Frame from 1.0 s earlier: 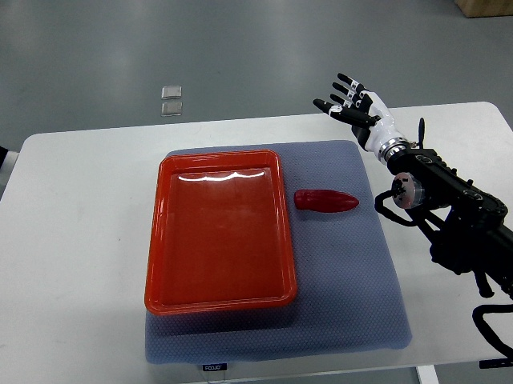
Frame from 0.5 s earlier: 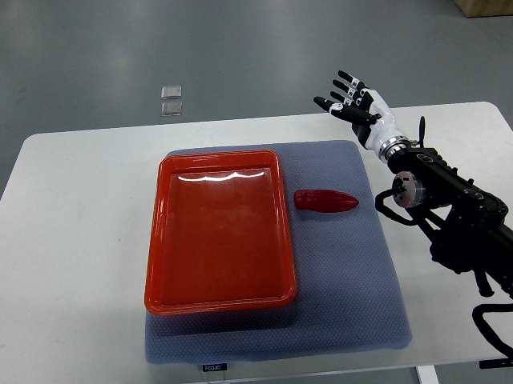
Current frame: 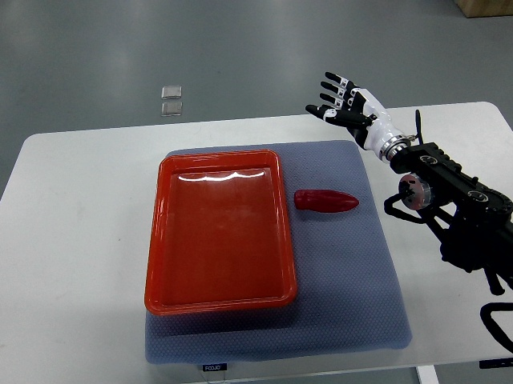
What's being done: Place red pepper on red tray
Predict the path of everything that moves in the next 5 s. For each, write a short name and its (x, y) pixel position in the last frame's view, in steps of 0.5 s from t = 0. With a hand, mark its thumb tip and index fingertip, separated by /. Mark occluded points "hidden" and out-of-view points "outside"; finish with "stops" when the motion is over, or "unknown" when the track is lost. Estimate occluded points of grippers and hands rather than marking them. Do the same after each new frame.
red pepper: (325, 201) (325, 201) (325, 201) (325, 201) (329, 201) (333, 196) (333, 189) (306, 180) (262, 168) (211, 218) (215, 221)
five-fingered robot hand: (306, 108)/(326, 74) (289, 170)/(276, 117) (322, 202)/(288, 155) (331, 213)/(294, 171) (332, 214)/(306, 190) (333, 205)/(314, 191) (333, 197)/(316, 186) (307, 188)/(290, 177) (264, 176)/(247, 166) (211, 225)/(194, 219) (220, 232)/(184, 206)

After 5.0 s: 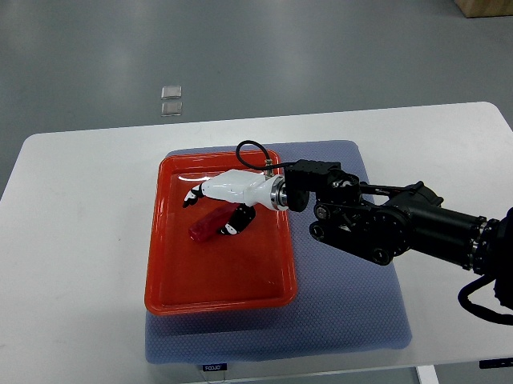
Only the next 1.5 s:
five-fingered robot hand: (220, 232)/(184, 206) (260, 189)/(245, 160) (300, 145)/(306, 114) (333, 110)/(355, 77)

